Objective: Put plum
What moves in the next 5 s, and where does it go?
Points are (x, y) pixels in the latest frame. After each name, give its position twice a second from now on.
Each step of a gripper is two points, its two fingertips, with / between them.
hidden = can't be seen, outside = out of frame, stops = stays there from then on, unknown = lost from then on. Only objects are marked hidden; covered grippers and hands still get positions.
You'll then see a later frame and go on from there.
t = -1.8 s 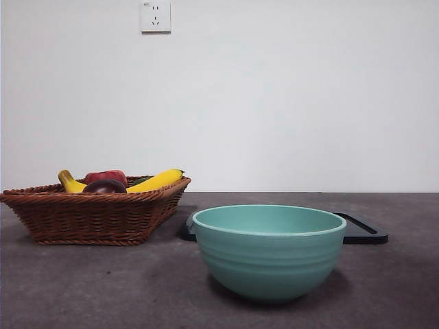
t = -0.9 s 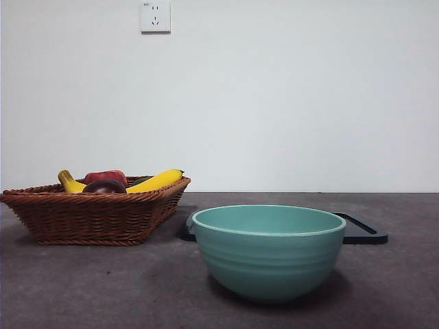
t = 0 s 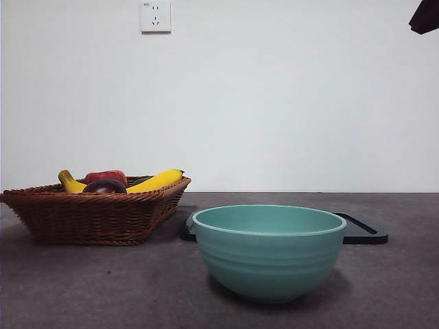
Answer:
dark purple plum: (104, 200) (104, 200) (104, 200) (104, 200) (104, 200) (104, 200) (104, 200) (111, 178) (180, 50) (244, 131) (262, 214)
left gripper: outside outside (0, 44)/(23, 4) (16, 69)/(67, 34) (51, 119)/(108, 101) (68, 166)/(123, 157) (79, 202)/(129, 199) (93, 180)/(131, 176) (158, 58)/(202, 40) (218, 135)/(269, 119) (235, 209)/(287, 210)
right gripper: (409, 24)/(416, 32) (427, 57)/(438, 96) (428, 59)/(438, 105) (428, 59)/(438, 106) (428, 59)/(438, 106) (426, 58)/(438, 106) (424, 56)/(438, 105) (423, 56)/(438, 105) (418, 45)/(437, 95) outside outside

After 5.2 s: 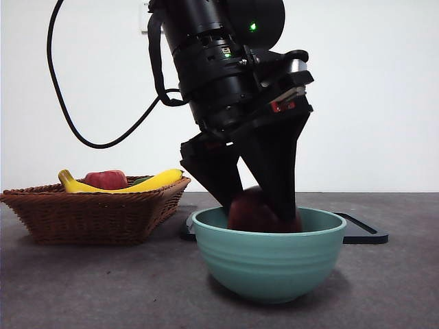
dark purple plum: (265, 223) (268, 236) (270, 241) (270, 241) (270, 241) (270, 241) (271, 241) (273, 198) (272, 159) (271, 201) (270, 202)
teal bowl: (269, 252) (269, 252) (269, 252) (269, 252) (269, 252) (269, 252) (271, 252) (273, 208) (270, 165) (268, 206) (267, 207)
left gripper: (238, 218)/(290, 221) (238, 135)/(284, 118) (155, 41)/(189, 12) (49, 37)/(70, 0) (40, 67)/(58, 0) stops
right gripper: outside outside outside outside (412, 27)/(428, 70) (325, 158)/(367, 179) (312, 225)/(336, 227) (313, 191)/(322, 190) (305, 154)/(313, 155) (301, 161)/(313, 163) (320, 65)/(342, 75)

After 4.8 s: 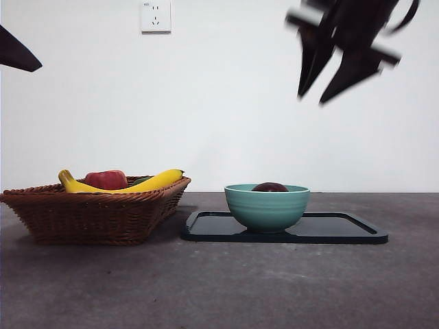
dark purple plum: (270, 202) (270, 202) (270, 202) (270, 202) (270, 202) (270, 202) (269, 202) (267, 196) (237, 104) (159, 30) (107, 107)
left gripper: (40, 67)/(58, 0) (40, 67)/(58, 0) (40, 67)/(58, 0) (73, 50)/(94, 0) (191, 62)/(228, 28) (243, 161)/(281, 148) (254, 198)/(293, 195) (254, 194)/(291, 192) (223, 105)/(258, 96) (144, 29)/(179, 18) (93, 102)/(129, 96)
right gripper: (300, 97)/(321, 104) (354, 10)/(378, 28) (397, 51)/(418, 76) (399, 53)/(420, 77) (399, 53)/(420, 77) (399, 53)/(420, 77) (399, 53)/(420, 77) (399, 53)/(420, 77) (404, 37)/(425, 63) (408, 24)/(428, 52) (408, 23)/(429, 51)

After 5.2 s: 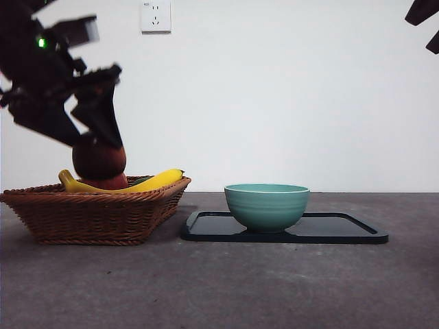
dark purple plum: (99, 158) (106, 198) (110, 199) stops
teal bowl: (267, 207) (267, 207) (267, 207) (267, 207) (267, 207) (267, 207) (267, 207) (267, 207) (266, 202) (274, 127) (286, 121)
left gripper: (85, 151)/(121, 147) (98, 198)/(130, 197) (96, 170)/(136, 166) (86, 93)/(121, 69) (72, 47)/(97, 0) (68, 44)/(92, 0) stops
right gripper: (408, 23)/(429, 51) (408, 23)/(429, 51) (408, 23)/(429, 51) (404, 19)/(425, 48) (383, 30)/(407, 57) (347, 69)/(376, 88) (308, 128)/(336, 139) (291, 194)/(319, 199) (299, 193)/(305, 194) (311, 116)/(318, 118) (331, 97)/(341, 100)

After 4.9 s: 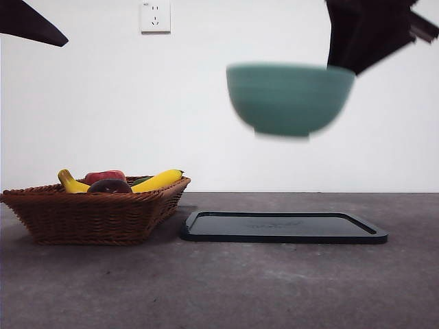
teal bowl: (289, 99) (276, 209) (270, 244) stops
left gripper: (66, 43)/(91, 0) (66, 43)/(91, 0) (64, 45)/(88, 0) (63, 45)/(88, 0) (63, 45)/(87, 0) (62, 43)/(85, 1) (67, 26)/(79, 5) (71, 16)/(75, 8) (71, 14)/(76, 6) outside outside
right gripper: (334, 75)/(344, 79) (317, 182)/(326, 182) (302, 216)/(326, 215) (307, 94)/(338, 109) (375, 0)/(404, 37) (384, 0)/(411, 30) (391, 3)/(405, 20) (394, 5)/(401, 13) stops

